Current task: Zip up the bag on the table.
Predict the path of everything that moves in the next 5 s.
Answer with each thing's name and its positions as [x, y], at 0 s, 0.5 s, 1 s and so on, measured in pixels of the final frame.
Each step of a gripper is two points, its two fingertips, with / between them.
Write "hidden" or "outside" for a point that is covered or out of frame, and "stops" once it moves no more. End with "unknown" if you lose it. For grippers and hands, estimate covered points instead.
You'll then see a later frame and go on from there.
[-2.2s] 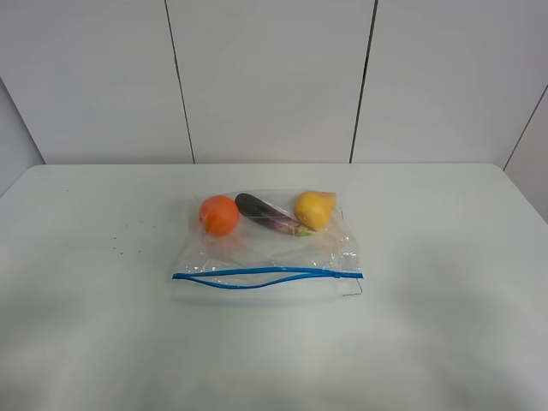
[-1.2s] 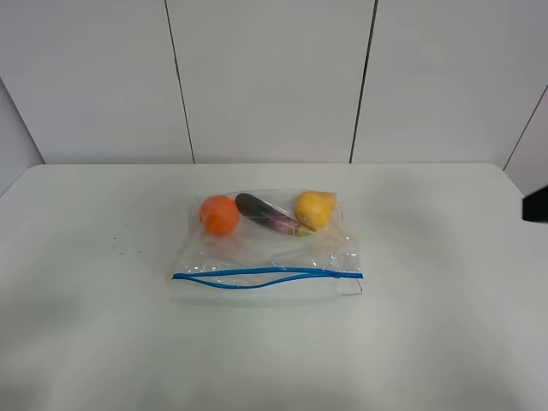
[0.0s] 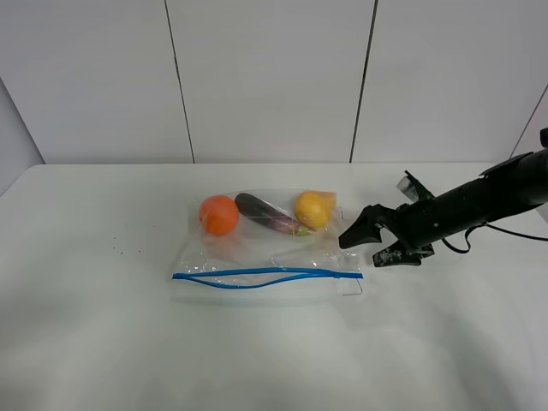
clear zip bag with blue zipper and produce: [268, 241] [268, 241] [268, 241] [268, 240] [266, 235] [263, 227] [261, 217] [261, 212] stops
right gripper: [341, 247]/[375, 264] [329, 252]/[353, 268] [329, 256]/[345, 269] [332, 262]/[340, 269] [334, 260]/[336, 265] [329, 249]/[330, 254] [326, 234]/[327, 240] [326, 223]/[327, 228] stops

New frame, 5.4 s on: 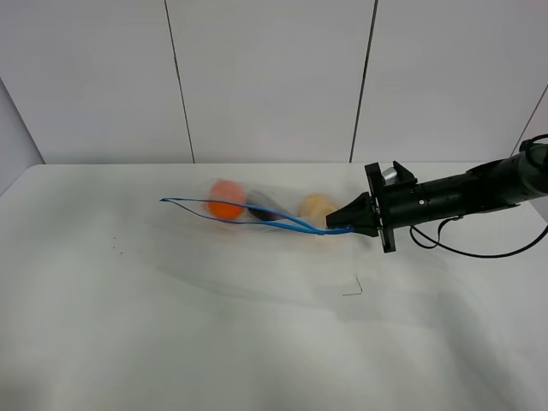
left gripper: outside [64, 90]/[77, 145] [203, 146]/[208, 194] [244, 169]/[250, 215] [285, 193]/[291, 235] [319, 212]/[326, 252] [327, 217]/[333, 255] [326, 227]/[331, 254] [328, 230]/[331, 247] [329, 233]/[330, 243] [329, 234]/[330, 242]
right gripper: [327, 222]/[328, 227] [330, 232]/[331, 238] stops

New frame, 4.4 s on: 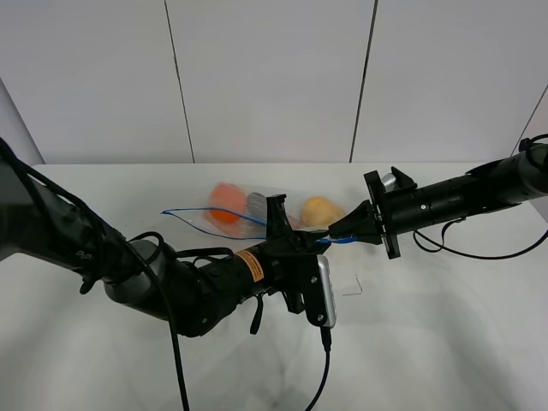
left gripper: [329, 233]/[330, 243] [329, 234]/[330, 242] [328, 233]/[329, 240] [298, 230]/[300, 236] [224, 231]/[226, 236] [173, 233]/[176, 238] [155, 233]/[167, 247] [134, 232]/[156, 255] [116, 235]/[152, 257] [107, 234]/[149, 250] [116, 240]/[141, 231]

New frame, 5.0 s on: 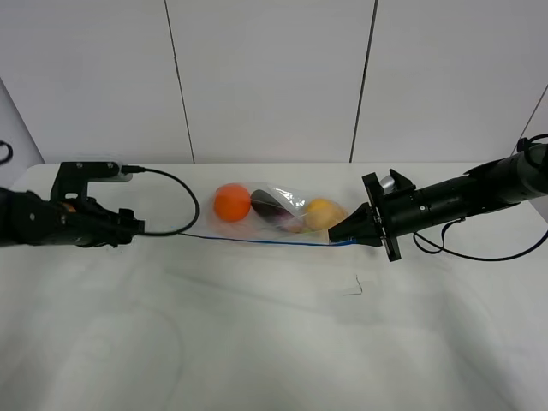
clear zip bag with blue zipper and produce: [265, 217] [265, 217] [265, 217] [265, 217] [265, 219] [265, 222] [265, 224] [265, 225] [265, 226] [266, 231] [267, 238]
left gripper: [116, 240]/[141, 231] [91, 215]/[135, 215] [49, 205]/[101, 205] [14, 260]/[70, 261] outside outside outside outside outside outside outside
right gripper: [329, 235]/[330, 240] [329, 235]/[330, 240] [329, 235]/[330, 240] [329, 235]/[330, 240] [330, 238]/[332, 243] [331, 241]/[333, 246] [332, 244]/[334, 249] [332, 245]/[334, 251] [332, 246]/[335, 252] [332, 247]/[339, 259] [364, 222]/[390, 235]

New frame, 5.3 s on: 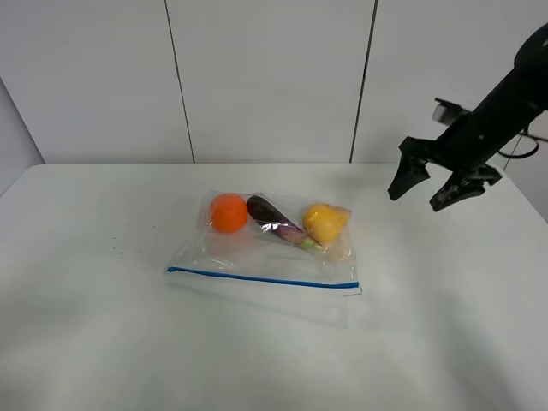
right gripper: [391, 199]/[433, 210] [443, 178]/[497, 181] [478, 204]/[543, 205] [512, 309]/[546, 314] [528, 370]/[546, 377] outside outside outside outside outside outside

